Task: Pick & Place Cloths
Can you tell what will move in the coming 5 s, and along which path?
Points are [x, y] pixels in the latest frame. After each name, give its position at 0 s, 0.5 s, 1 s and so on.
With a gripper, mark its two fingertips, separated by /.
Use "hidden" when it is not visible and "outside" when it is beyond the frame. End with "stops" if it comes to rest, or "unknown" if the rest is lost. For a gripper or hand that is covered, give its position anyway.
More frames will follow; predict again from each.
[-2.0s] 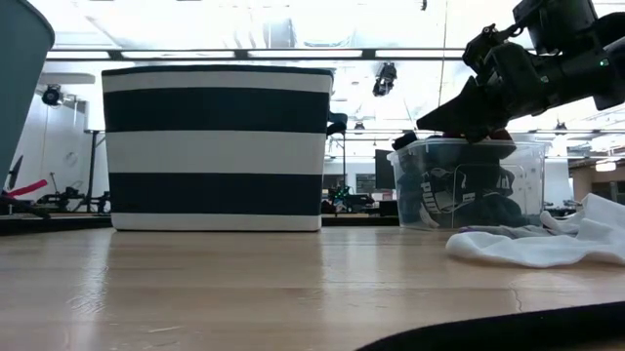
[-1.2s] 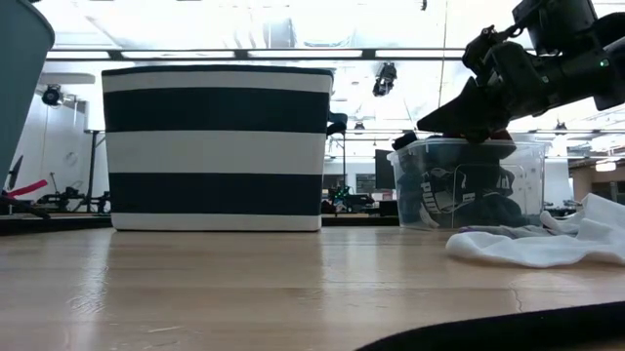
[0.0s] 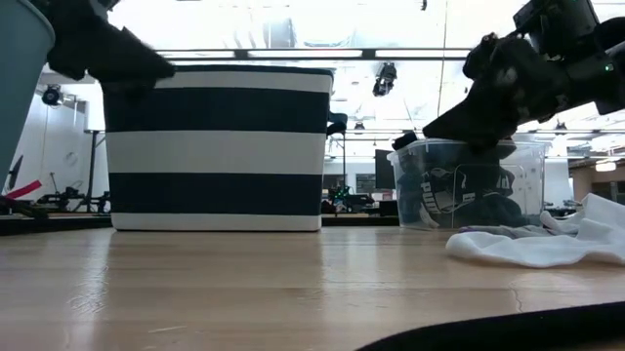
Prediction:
white cloth: [557, 240] [557, 240] [557, 240] [557, 240] [555, 239] [514, 215] [466, 182] [484, 184] [475, 157] [430, 83] [522, 216]
grey sock with purple toe: [522, 233] [522, 233] [522, 233] [522, 233] [508, 234] [452, 213] [405, 183] [441, 172] [471, 136] [409, 66] [439, 215]
robot's left gripper: [174, 58]/[165, 49] outside outside outside outside outside outside outside outside outside outside
robot's right gripper: [422, 131]/[422, 131] [464, 109]/[464, 115] [604, 103]/[605, 119] outside outside [559, 200]/[558, 200] [459, 94]/[459, 94] [497, 140]/[497, 140] [474, 123]/[474, 123] [428, 40]/[429, 40] [465, 102]/[465, 104]

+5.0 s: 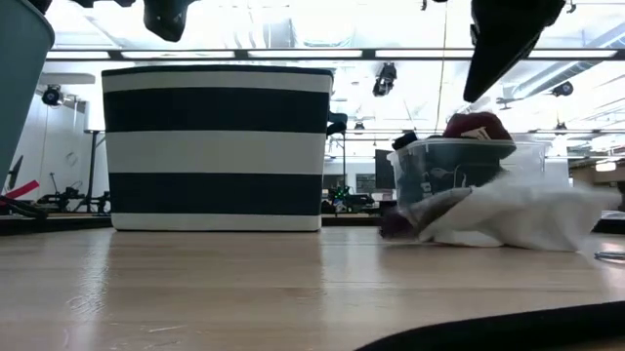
white cloth: [522, 216] [522, 217] [520, 218] [468, 165] [403, 108] [329, 46] [303, 52] [306, 57] [279, 51] hidden hidden
grey sock with purple toe: [439, 215] [439, 217] [439, 217] [450, 217] [439, 225] [413, 240] [408, 243] stops
robot's right gripper: [465, 102]/[465, 104] [533, 162]/[532, 163] [568, 212]/[565, 211] [519, 146]/[519, 146] [423, 4]/[423, 4] outside outside outside outside [359, 69]/[366, 68] [359, 102]/[370, 99]

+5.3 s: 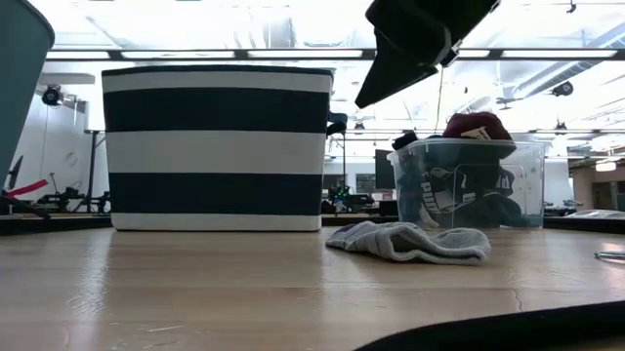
grey sock with purple toe: [408, 243] [408, 243] [408, 243] [383, 241] [340, 190] [285, 105] [273, 86] hidden hidden hidden hidden
grey-blue plastic bin: [18, 83] [16, 80] [16, 80] [16, 80] [16, 80] [16, 80] [16, 80] [16, 80] [16, 80] [15, 80] [11, 59]
robot's left gripper: outside outside outside outside outside [211, 18]/outside [238, 52]/[235, 26] [230, 7]/[229, 4] outside outside outside
robot's right gripper: [358, 104]/[370, 102] [366, 157]/[375, 158] [375, 208]/[383, 210] [353, 255]/[358, 250] [303, 158]/[304, 158] [263, 67]/[263, 68] [252, 45]/[252, 46] [254, 47]/[255, 49] [271, 75]/[274, 82] stops

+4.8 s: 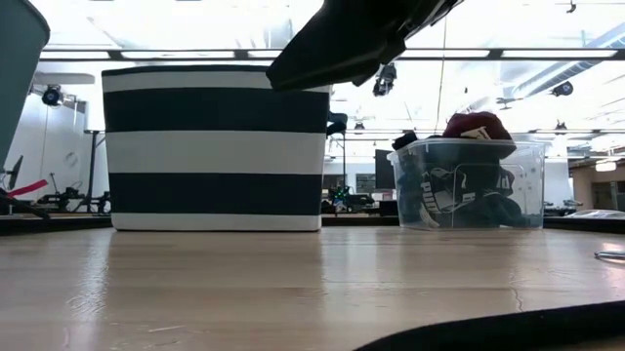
grey-blue plastic bin: [15, 79] [6, 29] stops
robot's left gripper: outside outside outside [167, 29]/[167, 28] [129, 38]/[128, 37] [106, 26]/[104, 25] [113, 40]/[112, 38] [118, 49]/[116, 48] stops
robot's right gripper: [271, 75]/[275, 85] [271, 79]/[273, 84] [270, 78]/[270, 78] [363, 47]/[363, 47] [430, 59]/[430, 59] [469, 47]/[469, 47] [490, 61]/[490, 61] [500, 39]/[500, 39] [500, 32]/[500, 32] stops

